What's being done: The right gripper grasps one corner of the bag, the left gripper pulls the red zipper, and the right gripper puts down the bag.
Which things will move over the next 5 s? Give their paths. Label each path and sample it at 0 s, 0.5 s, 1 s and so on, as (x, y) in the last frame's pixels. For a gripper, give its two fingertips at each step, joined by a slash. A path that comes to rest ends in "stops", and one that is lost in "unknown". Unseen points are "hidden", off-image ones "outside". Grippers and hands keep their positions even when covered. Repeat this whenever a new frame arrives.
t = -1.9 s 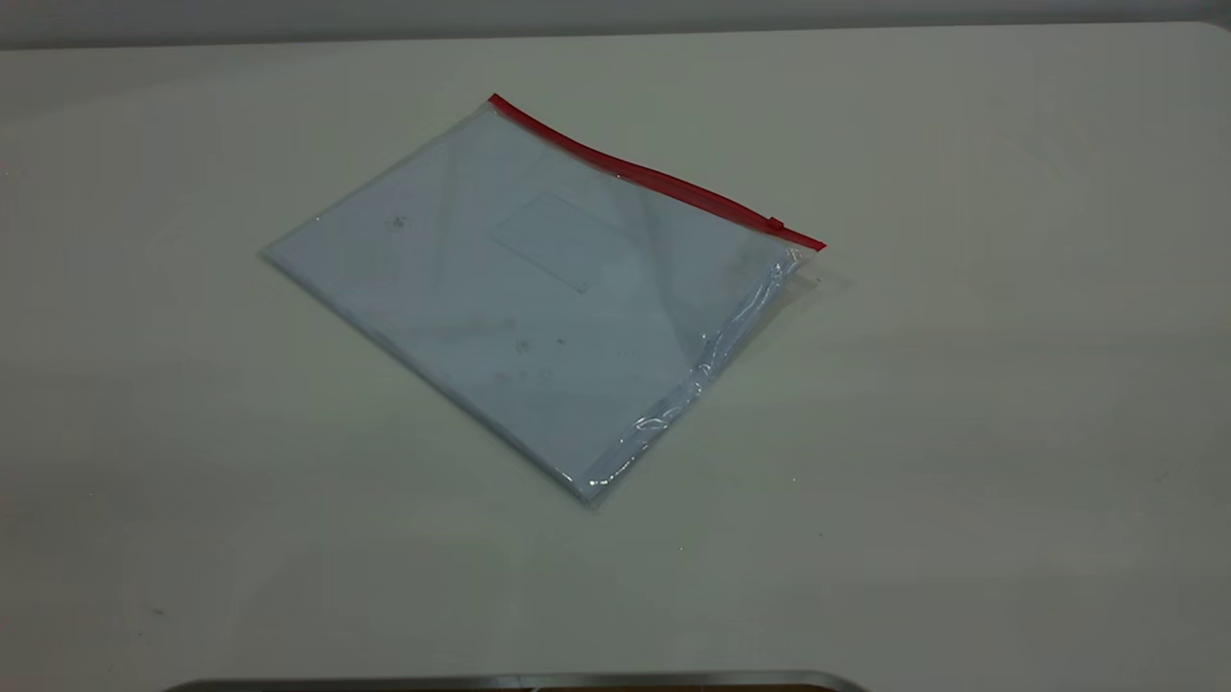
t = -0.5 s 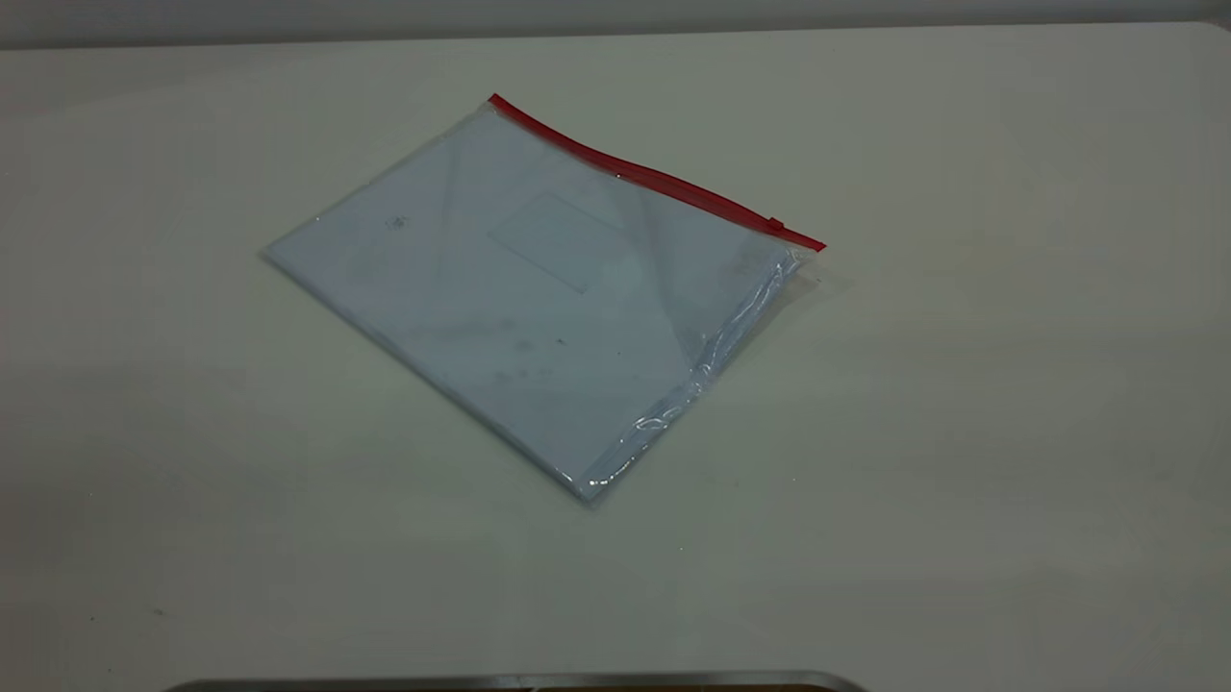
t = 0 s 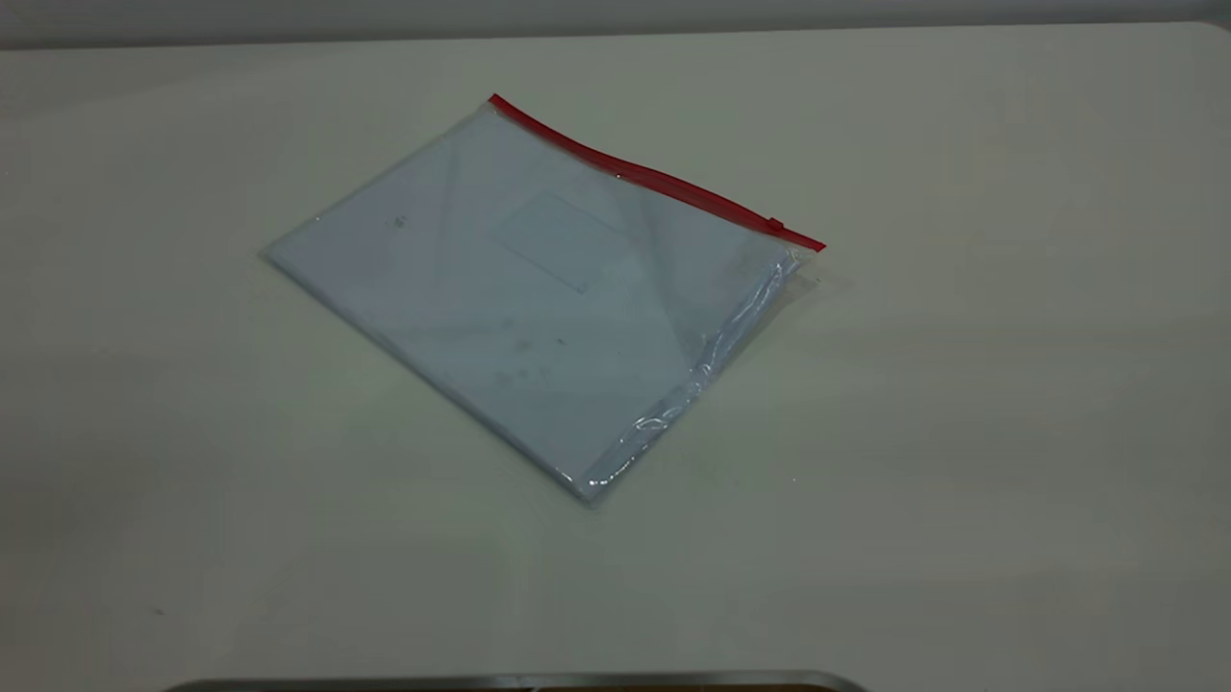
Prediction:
clear plastic bag with red zipper: (546, 284) (546, 284) (546, 284) (546, 284) (546, 284) (546, 284) (634, 311) (647, 326) (564, 325) (482, 323) (455, 321)
robot's left gripper: outside outside outside outside outside outside (134, 60)/(204, 41) (418, 50)/(462, 47) (579, 92)/(595, 92) (647, 128)/(655, 135) (650, 127)/(653, 130)
robot's right gripper: outside outside (1004, 145)/(1075, 173) (850, 209)/(900, 237) (775, 247)/(819, 272) (715, 263)/(722, 267) (876, 345)/(878, 344) (755, 198)/(757, 196) (644, 193)/(645, 191) (623, 182)/(624, 180) (623, 181)/(624, 179)

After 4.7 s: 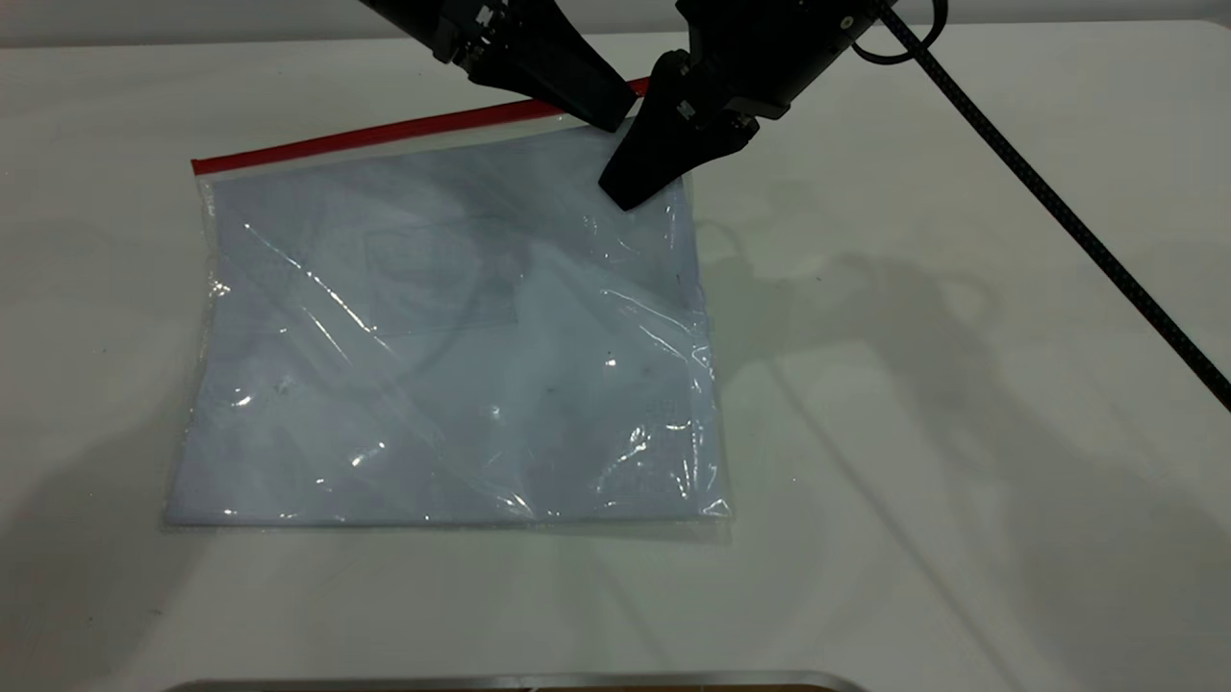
clear plastic bag with red zipper: (452, 323) (457, 319) (482, 310) (538, 293) (564, 265) (600, 244) (632, 226) (647, 235) (681, 304) (689, 320) (689, 319)
robot's left gripper: (646, 127)/(654, 134) (654, 124)/(656, 126) (658, 113)/(659, 114) (611, 88)/(612, 89) (545, 97)/(547, 97) (453, 167)/(455, 169) (352, 211)/(355, 212) (337, 201)/(343, 203) outside outside outside
robot's right gripper: (622, 182)/(624, 181) (624, 180)/(625, 179) (640, 168)/(642, 167) (661, 107)/(663, 106) (683, 59)/(684, 59) (735, 37)/(737, 37) (773, 24)/(775, 24) (783, 23)/(785, 23) (839, 103)/(860, 95) (1005, 179)/(1046, 179) outside

